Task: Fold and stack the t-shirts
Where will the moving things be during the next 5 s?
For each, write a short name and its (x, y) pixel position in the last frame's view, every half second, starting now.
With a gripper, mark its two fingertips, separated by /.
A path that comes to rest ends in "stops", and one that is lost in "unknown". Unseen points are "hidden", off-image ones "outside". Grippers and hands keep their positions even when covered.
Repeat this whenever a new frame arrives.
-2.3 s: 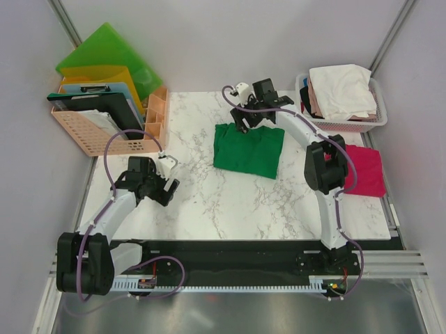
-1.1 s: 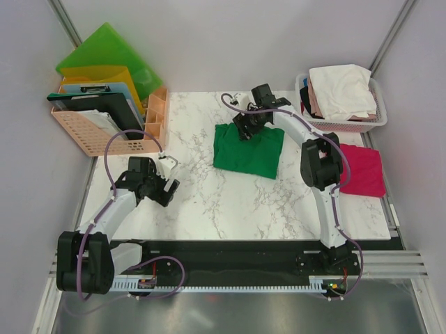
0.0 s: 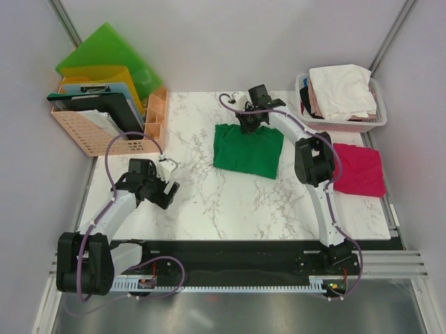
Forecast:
folded green t-shirt: (248, 150) (240, 153) (240, 153) (240, 153) (239, 155) (229, 176) (221, 192) stops
robot's left gripper: (154, 188)/(171, 200) (154, 188)/(171, 200) (154, 188)/(171, 201) (155, 173)/(173, 186) (153, 175)/(171, 188) (153, 178)/(171, 191) (152, 178)/(171, 190) (153, 178)/(171, 191) (153, 181)/(171, 193) stops
robot's right gripper: (242, 132)/(242, 132) (229, 134)/(229, 134) (242, 137)/(256, 125) (243, 152)/(258, 138) (238, 162)/(252, 150) (224, 206)/(234, 187) (236, 181)/(249, 162) (245, 192)/(257, 182) (243, 187)/(251, 181) (248, 183)/(256, 177) (251, 183)/(252, 182)

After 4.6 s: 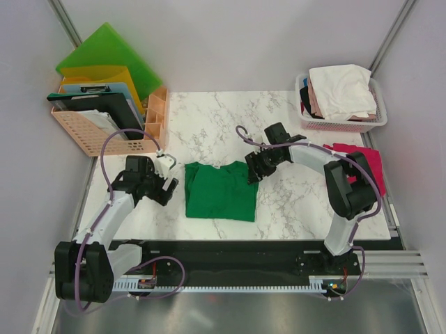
folded green t-shirt: (221, 192) (221, 192) (221, 192) (221, 192) (221, 192) (220, 190) (219, 186) stops
robot's left gripper: (153, 184)/(171, 196) (153, 183)/(171, 196) (153, 183)/(171, 195) (154, 183)/(171, 195) (154, 184)/(171, 196) (154, 185)/(171, 197) (154, 186)/(171, 198) (154, 186)/(171, 198) (153, 185)/(171, 197) (169, 172)/(184, 184) (193, 174)/(201, 179)
robot's right gripper: (248, 183)/(256, 178) (251, 183)/(251, 183) (242, 187)/(242, 187) (241, 200)/(247, 191) (247, 194)/(252, 186) (249, 190)/(249, 190) (240, 169)/(240, 169) (234, 164)/(234, 164) (237, 176)/(245, 165) (252, 167)/(263, 153) (256, 173)/(267, 159)

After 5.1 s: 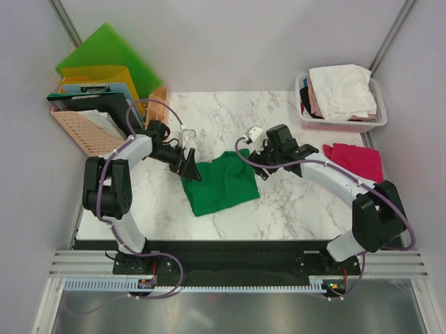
robot's right gripper: (256, 173)/(267, 159) (256, 173)/(266, 160) (257, 176)/(265, 164) (254, 176)/(263, 165) (236, 163)/(244, 154) (234, 164)/(242, 155) (230, 167)/(237, 159) (234, 167)/(234, 167) (231, 157)/(235, 153) (235, 155)/(244, 145) (226, 158)/(232, 152)

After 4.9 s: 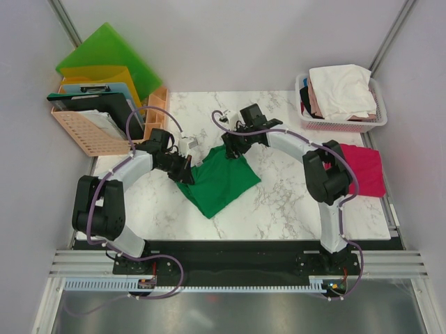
robot's right gripper: (226, 157)/(233, 150) (221, 172)/(221, 172) (226, 195)/(230, 184) (232, 179)/(238, 169) (225, 172)/(230, 164) (211, 185)/(214, 178) (210, 169)/(213, 162) (219, 153)/(225, 145) (226, 169)/(232, 160) (222, 173)/(225, 168) (223, 167)/(223, 167)

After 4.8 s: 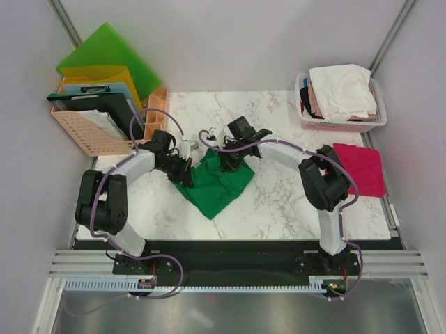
folded green t-shirt: (215, 180) (215, 177) (215, 177) (215, 177) (215, 177) (216, 174) (218, 170) (220, 166) (220, 166) (226, 164) (232, 162)
robot's left gripper: (193, 185)/(193, 185) (193, 186)/(193, 186) (193, 185)/(193, 185) (193, 186)/(193, 186) (193, 186)/(193, 186) (193, 186)/(193, 186) (194, 182)/(194, 182) (169, 174)/(184, 181) (176, 145)/(192, 157) (198, 170)/(209, 185) (205, 172)/(215, 186)
robot's right gripper: (222, 170)/(222, 170) (228, 159)/(228, 159) (233, 147)/(245, 135) (221, 148)/(231, 138) (216, 160)/(216, 160) (220, 164)/(220, 164) (223, 151)/(223, 151) (227, 150)/(227, 150) (227, 152)/(227, 152) (224, 161)/(224, 161) (233, 159)/(233, 159)

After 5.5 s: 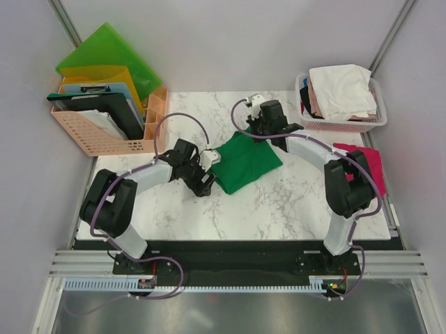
folded green t-shirt: (240, 159) (240, 159) (240, 159) (240, 159) (240, 159) (240, 159) (216, 177) (191, 196) (184, 199) (187, 196) (187, 196)
robot's left gripper: (199, 180)/(210, 194) (176, 154)/(192, 169) (134, 151)/(159, 161) (153, 167)/(173, 180) (157, 173)/(176, 187) (155, 174)/(175, 187) (156, 175)/(175, 189) (149, 173)/(169, 186) (150, 173)/(170, 186) (106, 159)/(134, 161) (113, 161)/(139, 164)
robot's right gripper: (251, 134)/(251, 134) (264, 132)/(284, 118) (280, 163)/(298, 150) (274, 164)/(288, 156) (264, 163)/(277, 154) (238, 161)/(252, 150) (225, 170)/(237, 156) (183, 205)/(189, 187) (191, 196)/(199, 176) (188, 155)/(202, 133) (297, 133)/(320, 127)

